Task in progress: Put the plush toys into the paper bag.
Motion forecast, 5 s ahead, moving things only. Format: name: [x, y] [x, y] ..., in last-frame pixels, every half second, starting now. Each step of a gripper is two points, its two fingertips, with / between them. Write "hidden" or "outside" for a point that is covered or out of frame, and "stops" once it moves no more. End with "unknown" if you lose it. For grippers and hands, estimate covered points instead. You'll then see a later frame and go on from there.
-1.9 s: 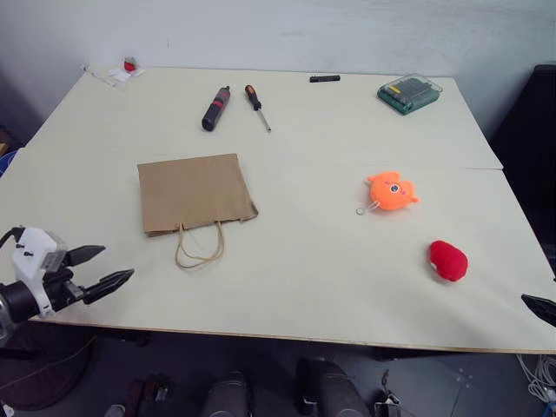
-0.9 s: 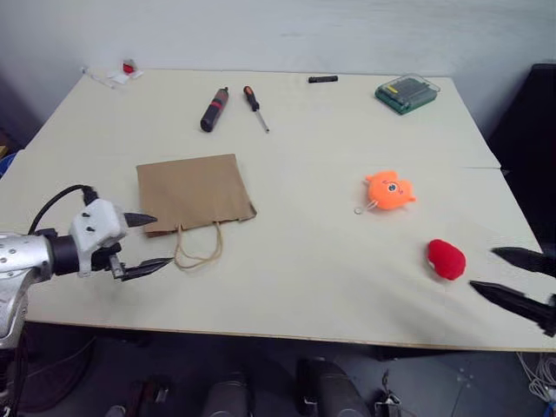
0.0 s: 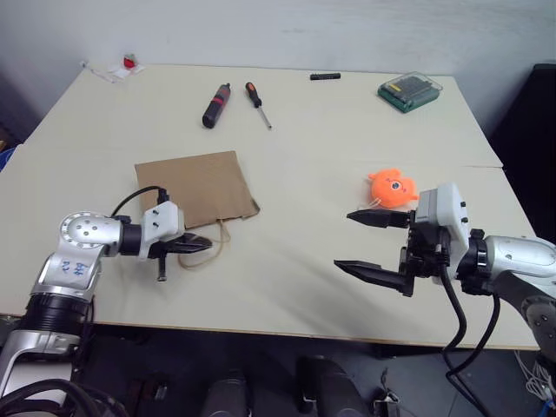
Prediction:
brown paper bag: [195, 191] [227, 213] [237, 215] [237, 221] [236, 233] [244, 226] [251, 221] [248, 220] stops
orange plush toy: [393, 189] [387, 186] [387, 186] [383, 185] [379, 183] [381, 185] [386, 186] [385, 185] [388, 186] [384, 185] [370, 189]
red plush toy: [449, 257] [443, 253] [443, 253] [440, 251] [436, 249] [438, 251] [442, 254] stops
left gripper: [209, 241]/[213, 245] [279, 194]/[280, 198] [290, 184]/[291, 189] [306, 182]/[307, 187] [320, 194]/[321, 198] [296, 155]/[298, 159] [281, 148]/[282, 152] [276, 162]/[277, 166] [274, 165]/[275, 170] [276, 162]/[277, 167] [277, 162]/[279, 166]
right gripper: [346, 215]/[334, 262] [300, 214]/[292, 228] [258, 227]/[254, 233] [242, 233]/[240, 239] [235, 247]/[233, 253] [236, 235]/[234, 244] [247, 230]/[245, 238] [306, 226]/[301, 231] [404, 210]/[384, 224] [387, 181]/[369, 195] [368, 187]/[358, 199]

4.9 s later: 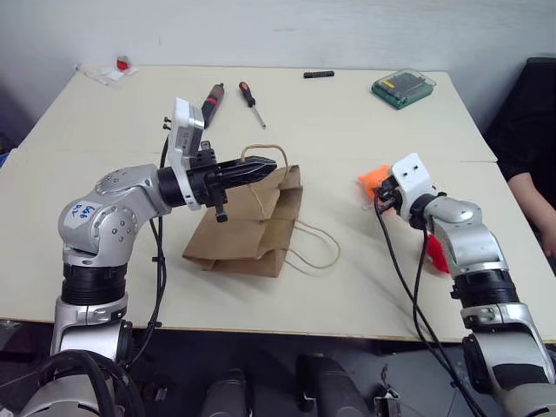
brown paper bag: [246, 222] [237, 223] [228, 224] [227, 220] [230, 219] [232, 217] [230, 217] [231, 215] [217, 221] [222, 215] [225, 211]
orange plush toy: [382, 185] [322, 207] [261, 228] [248, 229] [248, 227] [249, 225] [247, 224] [248, 224] [235, 230] [239, 226] [240, 223]
red plush toy: [444, 254] [442, 252] [441, 251] [442, 253] [442, 253] [446, 253] [425, 243] [299, 219] [250, 222] [256, 221] [258, 220]
left gripper: [275, 162]/[277, 166] [285, 163]/[287, 167] [294, 165]/[296, 169] [286, 164]/[288, 168] [272, 162]/[274, 167] [268, 159]/[270, 164] [271, 157]/[272, 162] [279, 156]/[281, 161] [298, 169]/[299, 173] [282, 156]/[283, 161] [275, 150]/[277, 154]
right gripper: [381, 183]/[370, 195] [317, 202]/[310, 215] [253, 221]/[250, 236] [316, 234]/[302, 247] [443, 256]/[408, 266] [469, 254]/[440, 262] [419, 235]/[407, 243] [294, 217]/[287, 226] [242, 213]/[236, 227] [254, 201]/[242, 224] [298, 226]/[279, 237]

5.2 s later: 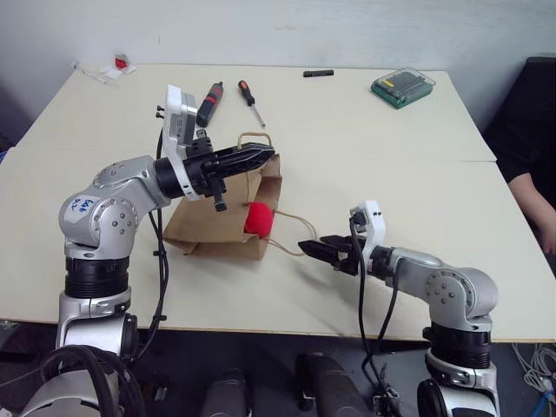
brown paper bag: [226, 210] [226, 210] [283, 198] [303, 198] [303, 202] [335, 217] [329, 212] [329, 213] [330, 215] [327, 211] [331, 208]
orange plush toy: [241, 222] [241, 222] [286, 208] [300, 199] [303, 213] [340, 227] [335, 225] [334, 224] [334, 225] [325, 219] [324, 218]
red plush toy: [258, 219] [260, 213] [296, 177] [327, 175] [327, 185] [359, 201] [344, 192] [345, 192] [347, 192] [341, 189] [347, 189]
left gripper: [274, 148]/[275, 152] [275, 149]/[277, 153] [274, 116]/[275, 120] [282, 112]/[284, 116] [255, 127]/[268, 145] [256, 195]/[272, 227] [254, 180]/[271, 211] [266, 186]/[281, 221] [281, 202]/[293, 240] [294, 213]/[305, 250] [304, 216]/[311, 232]
right gripper: [319, 239]/[297, 244] [294, 233]/[290, 235] [344, 152]/[341, 156] [343, 122]/[341, 127] [357, 168]/[336, 186] [385, 203]/[362, 227] [380, 158]/[360, 188] [362, 181]/[348, 205] [352, 214]/[344, 228] [334, 236]/[332, 240] [325, 237]/[323, 240]

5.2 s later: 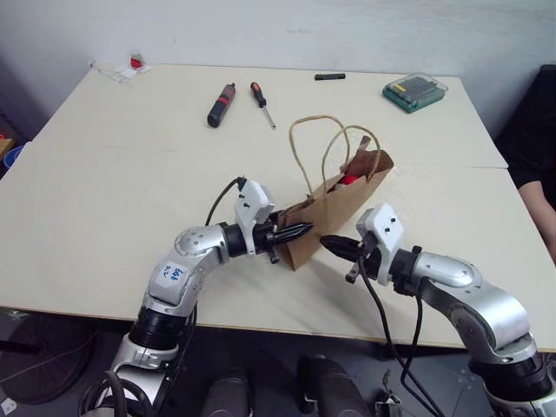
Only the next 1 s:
brown paper bag: [333, 207] [356, 235] [355, 240]
orange plush toy: [323, 218] [338, 241] [337, 244]
red plush toy: [349, 189] [380, 233] [382, 240]
left gripper: [308, 217]/[314, 225] [318, 225]/[319, 230] [295, 217]/[295, 235]
right gripper: [321, 237]/[319, 241] [437, 252]/[419, 275] [473, 246]/[445, 286]

